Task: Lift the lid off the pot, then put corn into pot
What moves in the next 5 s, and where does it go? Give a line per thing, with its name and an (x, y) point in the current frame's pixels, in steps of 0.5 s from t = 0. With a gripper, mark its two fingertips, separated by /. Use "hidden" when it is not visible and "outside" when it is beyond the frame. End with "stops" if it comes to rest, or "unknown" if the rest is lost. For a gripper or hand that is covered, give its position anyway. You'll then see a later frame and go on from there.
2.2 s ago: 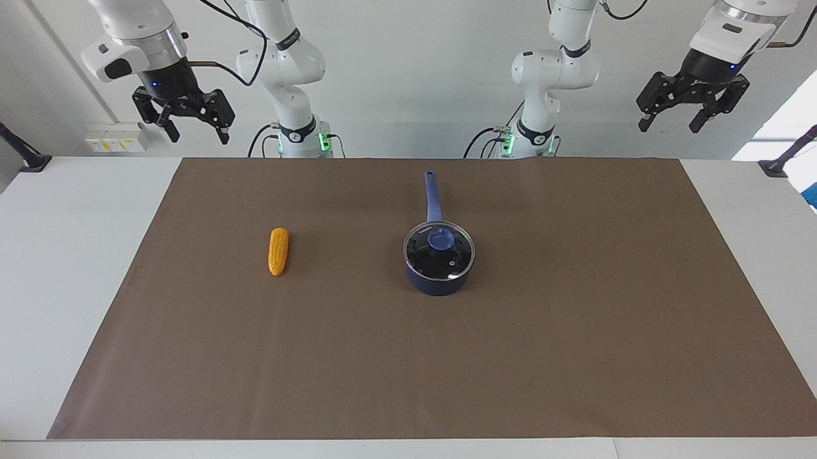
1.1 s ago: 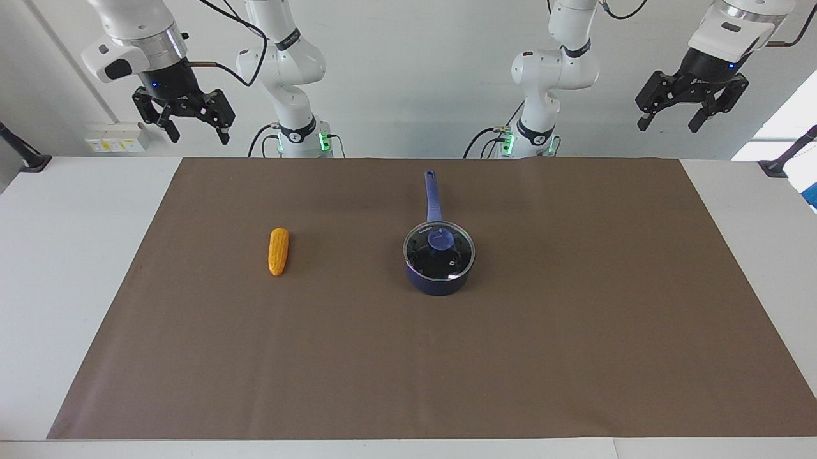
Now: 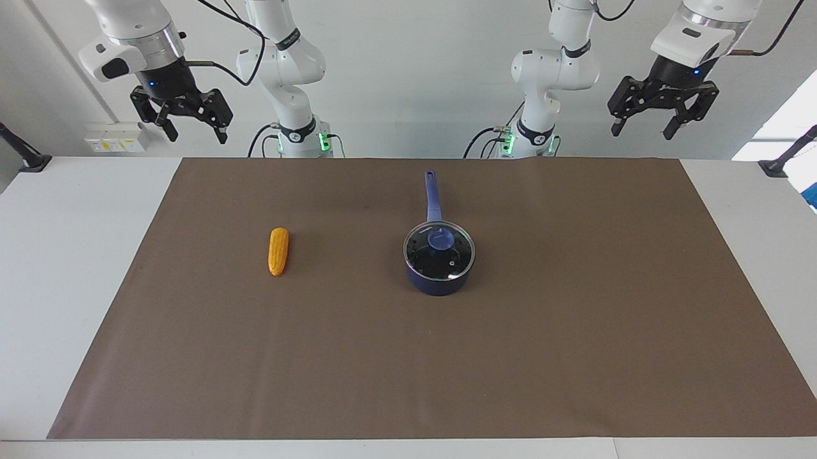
yellow corn cob: (278, 251) (278, 251) (278, 251) (278, 251) (278, 251) (278, 251) (278, 251) (276, 252) (270, 252) (267, 251) (303, 247)
glass lid with blue knob: (439, 250) (439, 250) (439, 250) (439, 250) (439, 250) (439, 250) (439, 250) (439, 250) (443, 242) (451, 232) (502, 230)
robot's left gripper: (616, 133)/(665, 136) (544, 154)/(590, 159) (483, 177)/(526, 181) (434, 208)/(473, 207) (422, 234)/(459, 233) (424, 240)/(460, 238) (422, 243)/(458, 241) (428, 245)/(453, 244) (429, 245)/(454, 243) (439, 221)/(466, 219) (492, 222)/(520, 219)
robot's right gripper: (176, 138)/(222, 141) (178, 138)/(224, 140) (201, 193)/(245, 194) (217, 222)/(258, 223) (239, 232)/(276, 232) (253, 252)/(288, 251) (259, 255)/(292, 254) (265, 255)/(289, 255) (268, 255)/(283, 255) (259, 252)/(275, 252) (296, 247)/(312, 247)

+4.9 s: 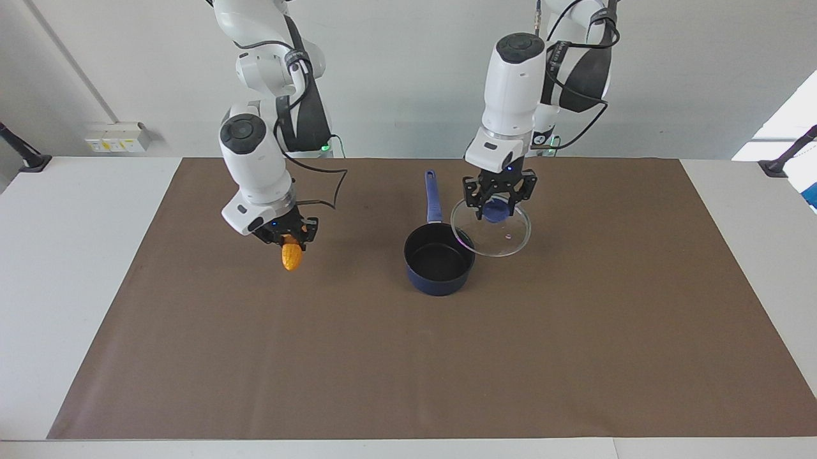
yellow corn cob: (292, 249) (361, 239) (428, 242) (441, 251) (441, 253) (439, 258) (435, 260) stops
glass lid with blue knob: (492, 226) (557, 249) (611, 251) (622, 260) (612, 263) (607, 261) stops
robot's left gripper: (481, 218)/(509, 214) (550, 244)/(577, 241) (608, 244)/(636, 243) (615, 256)/(641, 256) (606, 258)/(631, 260) (601, 257)/(626, 258) (598, 256)/(628, 258) (597, 255)/(633, 258) (614, 254)/(654, 257) (649, 210)/(698, 213) (662, 160)/(714, 162)
robot's right gripper: (286, 249)/(303, 248) (351, 237)/(367, 235) (426, 243)/(442, 243) (434, 252)/(449, 251) (433, 254)/(448, 254) (432, 258)/(447, 258) (430, 258)/(445, 258) (422, 256)/(456, 256) (409, 246)/(447, 246) (324, 238)/(365, 243) (242, 197)/(286, 199)

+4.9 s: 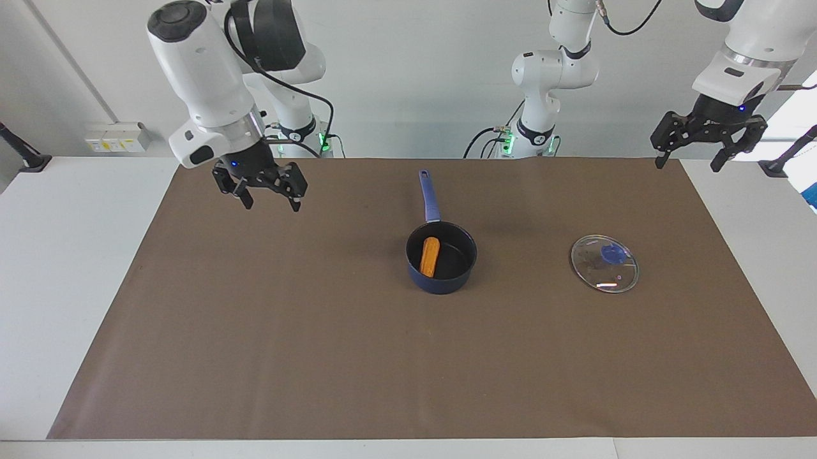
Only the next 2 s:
robot's left gripper: (663, 166)/(715, 168) (662, 134)/(716, 136) (657, 134)/(708, 135) stops
robot's right gripper: (252, 206)/(296, 209) (205, 163)/(250, 164) (194, 145)/(239, 146) (178, 144)/(225, 147) (179, 142)/(226, 145)

